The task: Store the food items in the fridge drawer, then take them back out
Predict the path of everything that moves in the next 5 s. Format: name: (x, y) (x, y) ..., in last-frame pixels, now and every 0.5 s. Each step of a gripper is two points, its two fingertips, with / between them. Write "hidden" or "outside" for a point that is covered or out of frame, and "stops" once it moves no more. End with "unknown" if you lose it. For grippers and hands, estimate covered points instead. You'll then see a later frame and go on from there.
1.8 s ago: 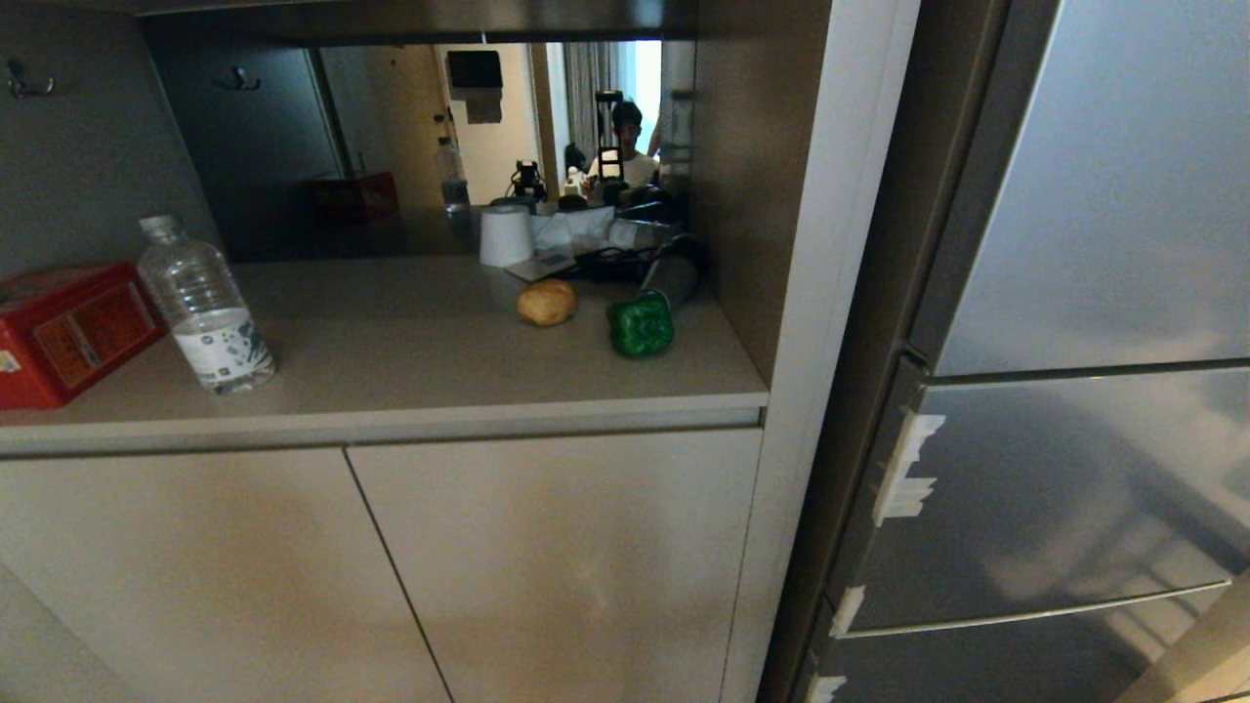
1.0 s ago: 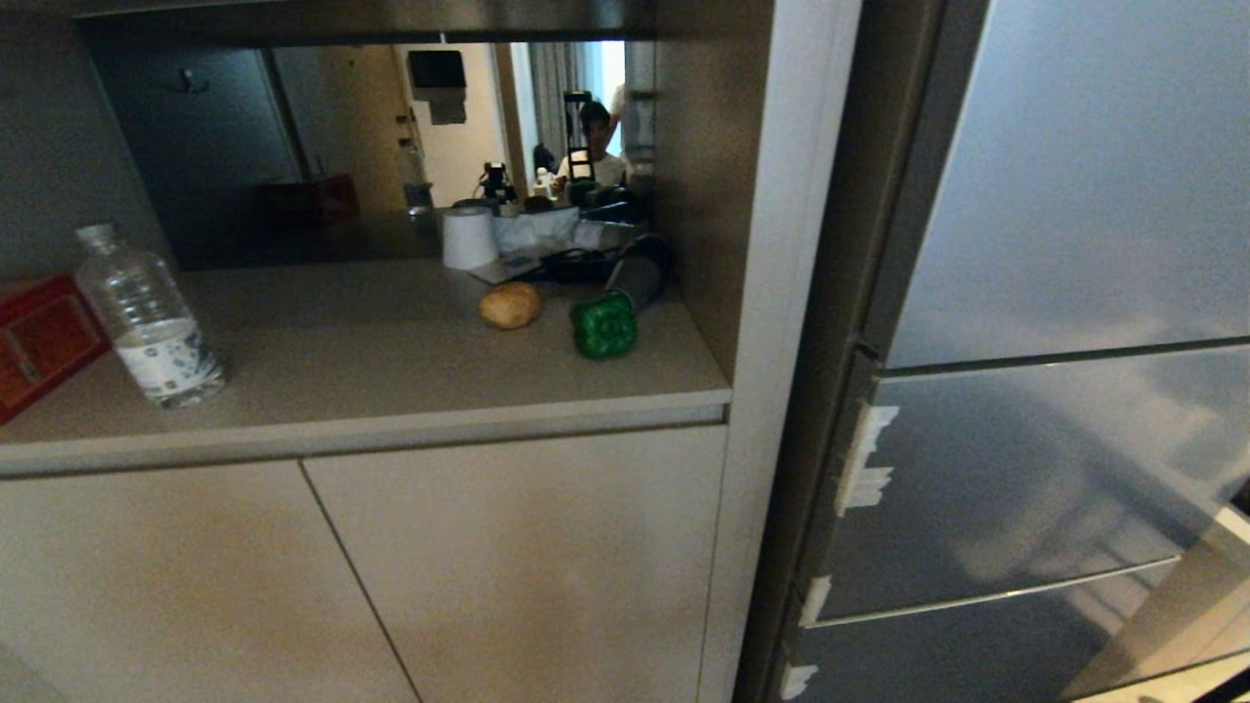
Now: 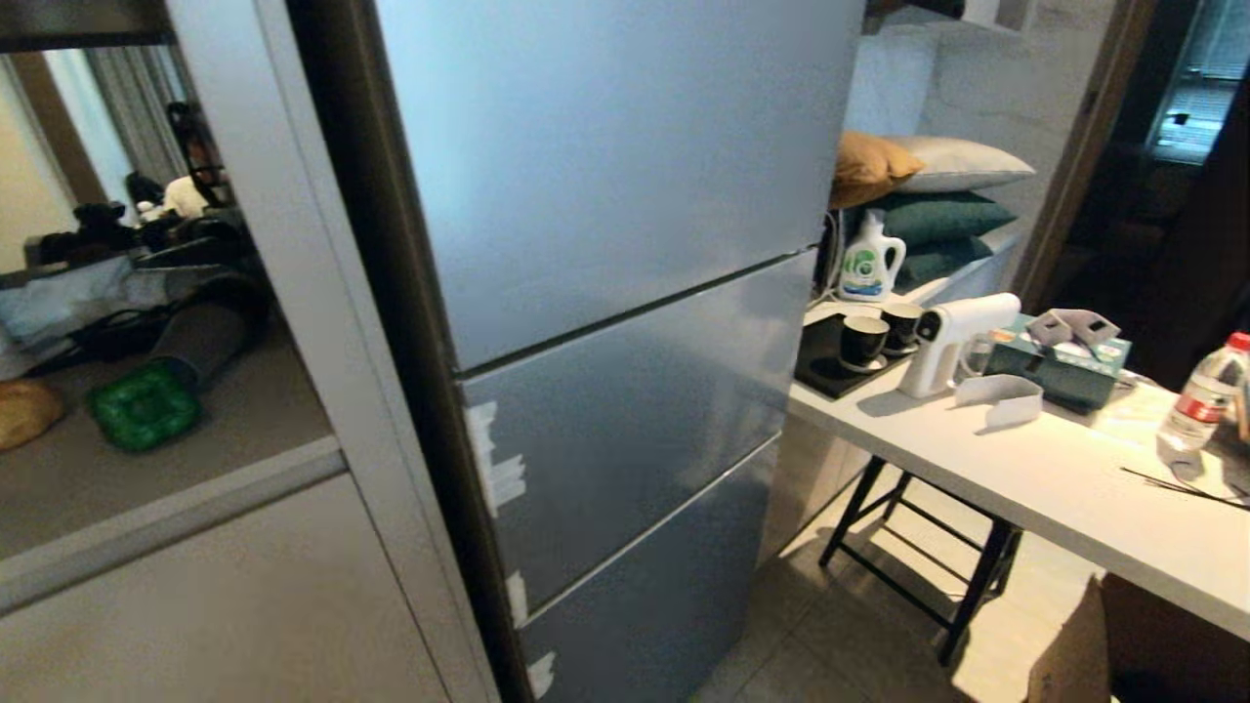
silver fridge door: (637, 422) (517, 439) (476, 445) stops
robot's left gripper: outside outside (48, 647)/(53, 648) (239, 490)/(244, 490) (228, 452)/(232, 452) (198, 472)/(202, 472) (190, 448)/(195, 448) (207, 441)/(211, 440) (240, 448)/(243, 448) (265, 467)/(268, 467) (300, 488)/(303, 488)

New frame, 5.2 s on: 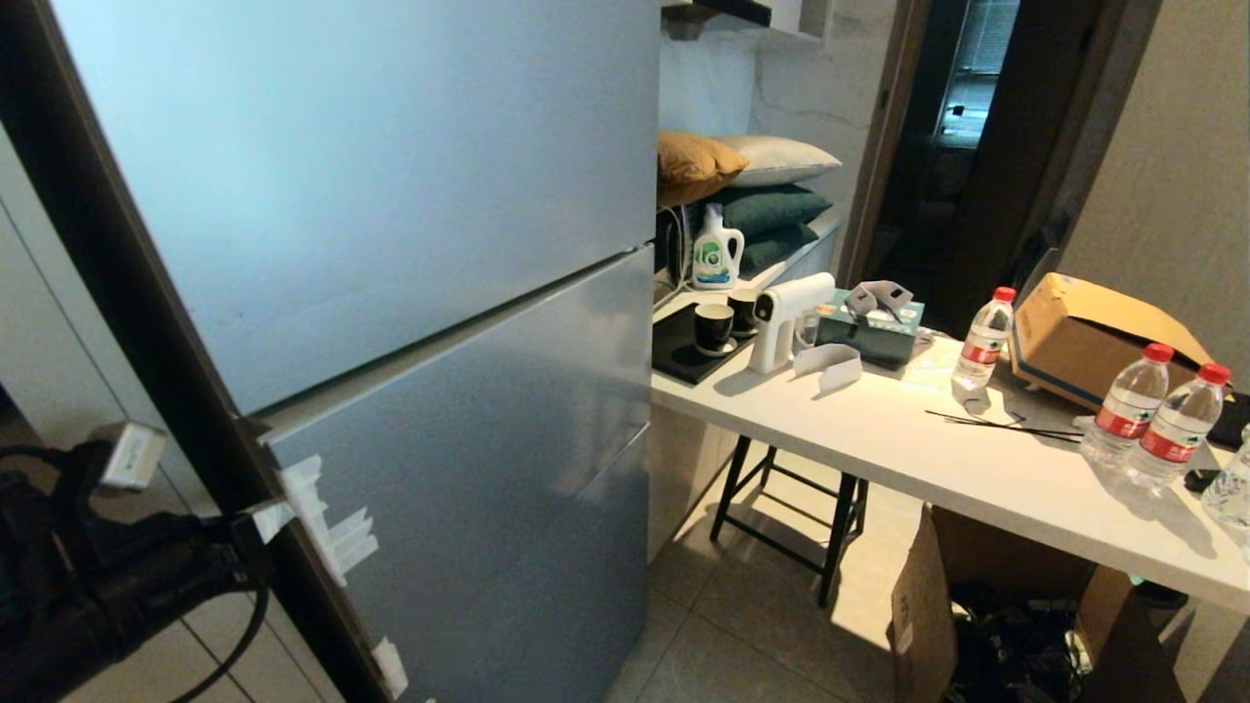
silver fridge door: (486, 457) (502, 472) (531, 492) (621, 507) (753, 479) (818, 423) (820, 391) (821, 389) (822, 391) (827, 391) (893, 399)
clear plastic fridge drawer: hidden hidden (463, 455) (463, 455) (463, 455) (463, 455) (463, 455) (463, 455) (463, 455) (467, 454) (525, 441)
robot's left gripper: (309, 487)/(312, 487) (338, 498)/(341, 498) (368, 563)/(370, 565) (336, 582)/(339, 584) (261, 497)/(264, 498) (41, 514)/(45, 515) outside outside outside stops

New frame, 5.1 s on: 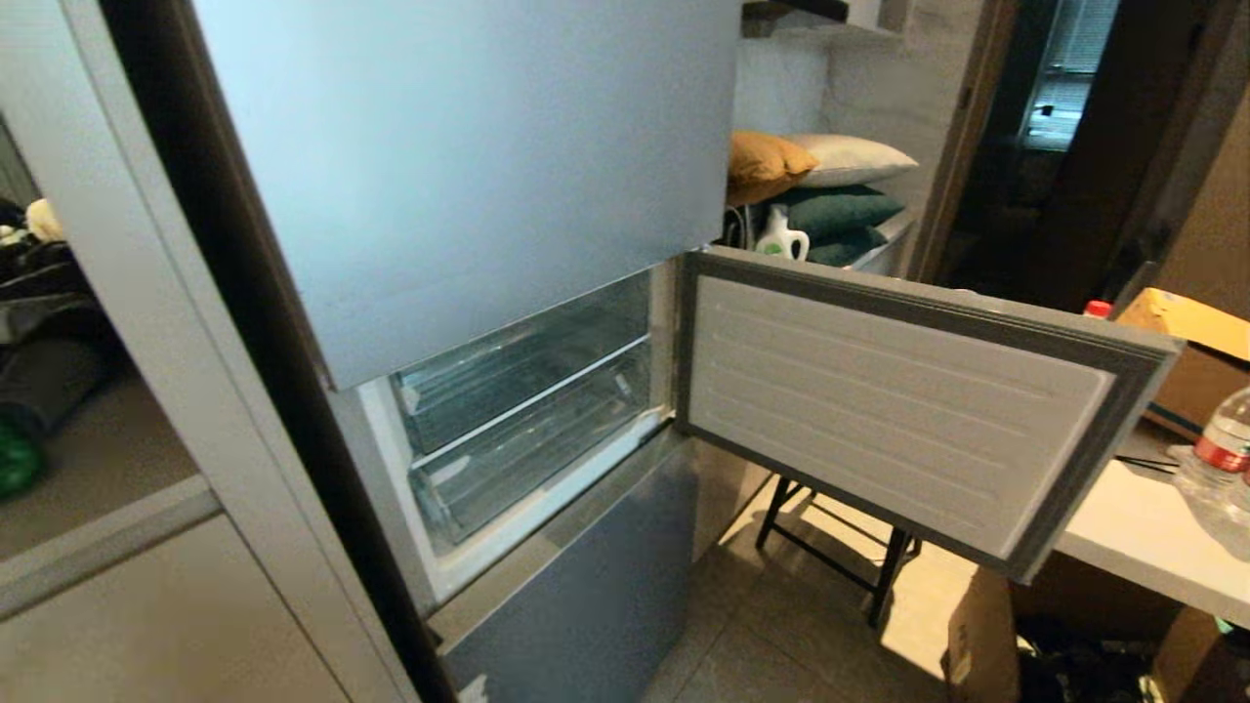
silver fridge door: (902, 400) (1047, 448) (1069, 449) (1076, 417) (1086, 380) (1098, 341) (1106, 320) (1126, 329) (1141, 338) stops
clear plastic fridge drawer: (533, 439) (687, 426) (705, 422) (705, 406) (706, 380) (707, 350) (708, 334) (712, 353) (715, 369) stops
robot's right gripper: outside outside outside outside outside outside outside outside outside outside (1118, 509)/(1120, 509)

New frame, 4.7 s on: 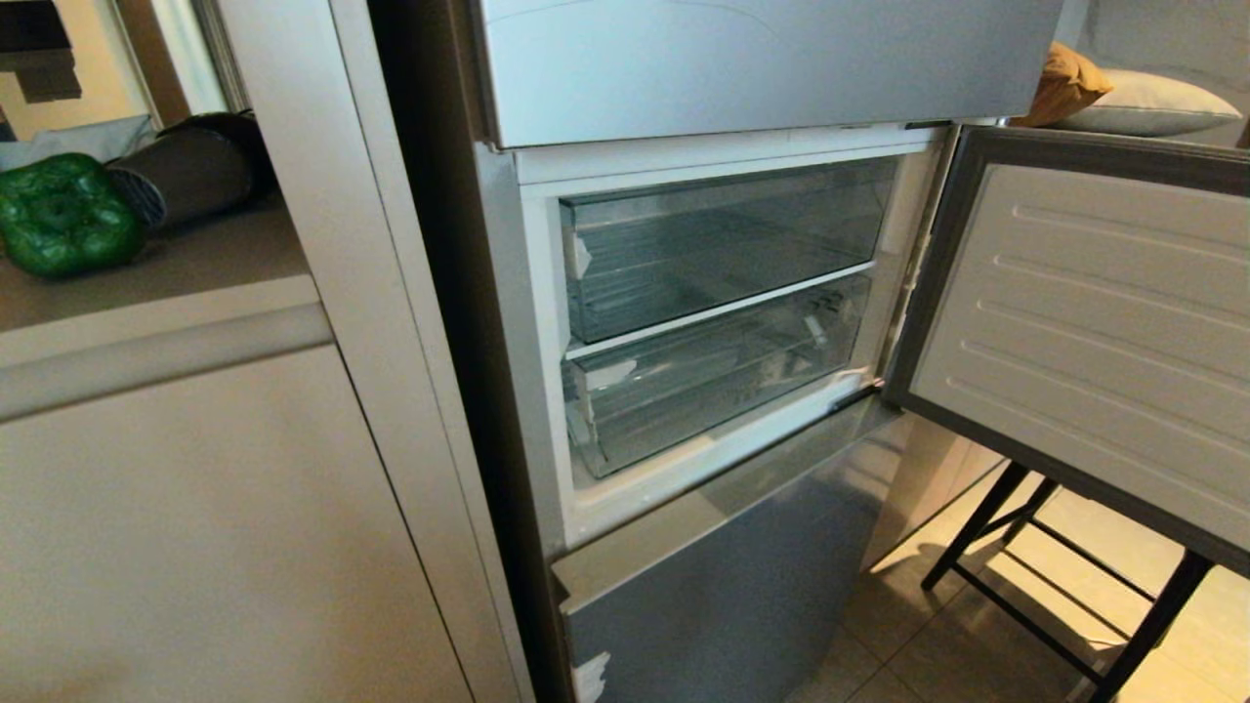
robot's right gripper: outside (1034, 476)/(1037, 476) (909, 445)/(911, 445) (853, 418)/(871, 413) (806, 390)/(861, 368) (769, 380)/(835, 346) (742, 365)/(812, 329) (743, 347)/(815, 311) (743, 328)/(815, 295) (743, 326)/(815, 291) (749, 334)/(825, 296)

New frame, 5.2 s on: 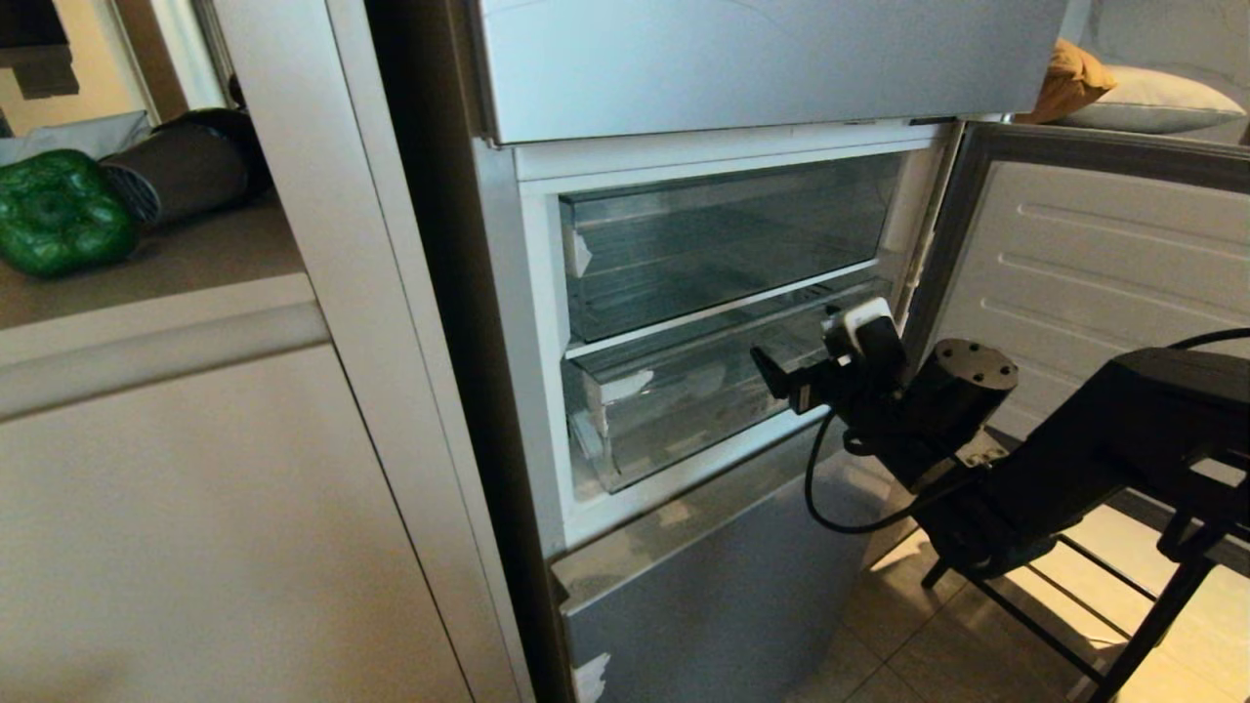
robot's right gripper: (756, 341)/(833, 303) (777, 369)/(859, 326) (779, 368)/(862, 325) (776, 355)/(857, 316) (780, 340)/(862, 303) (780, 348)/(861, 311) (776, 347)/(855, 310) (770, 346)/(848, 310) (767, 339)/(845, 303) (771, 337)/(850, 301) (786, 345)/(869, 306)

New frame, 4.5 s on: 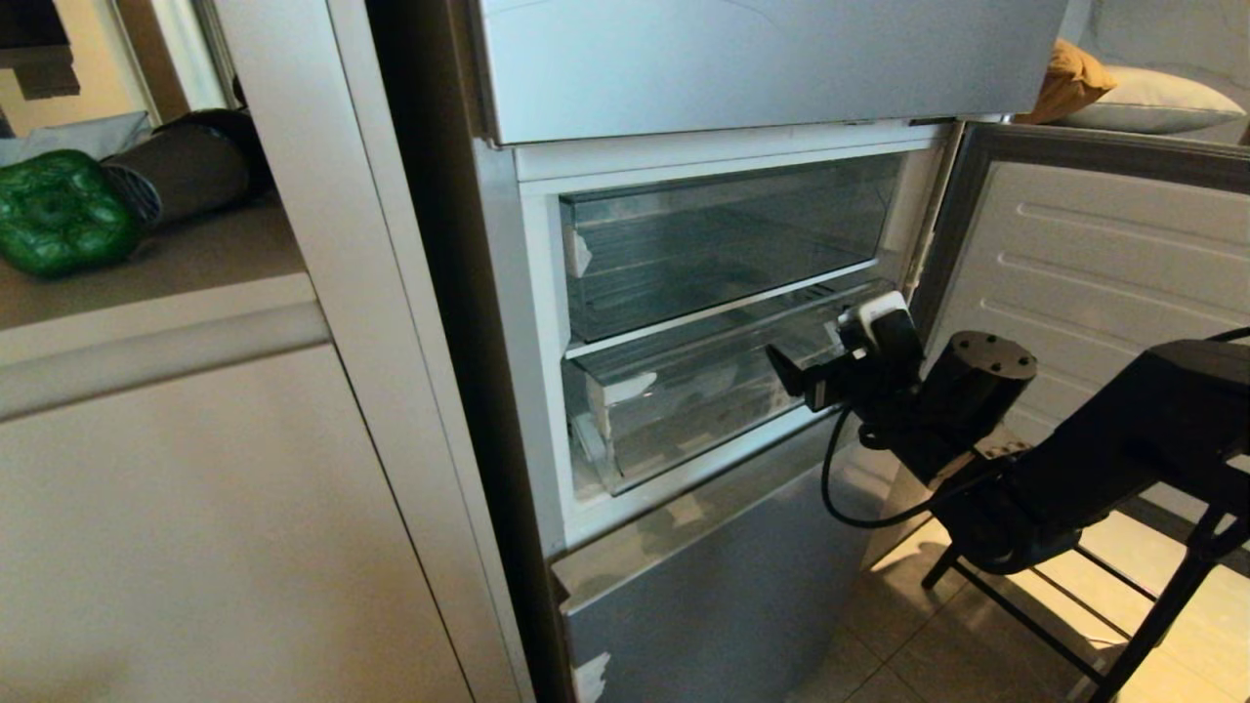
silver fridge door: (1141, 338) (1141, 338) (1141, 338) (1141, 338) (1141, 338) (1136, 350) (1121, 400) (1105, 451) (1098, 470) (1090, 488) (1088, 494)
clear plastic fridge drawer: (730, 383) (737, 389) (742, 394) (742, 394) (742, 394) (740, 402) (734, 434) (730, 470) (729, 484) (727, 499) (727, 504)
robot's right gripper: (772, 338)/(851, 301) (787, 346)/(871, 306) (814, 362)/(905, 314) (832, 316)/(924, 277) (832, 249)/(914, 240) (943, 360)/(1036, 340) (1094, 485)/(1177, 438) (1136, 530)/(1213, 472) (1099, 578)/(1181, 517) (1011, 584)/(1104, 538) (921, 523)/(941, 517)

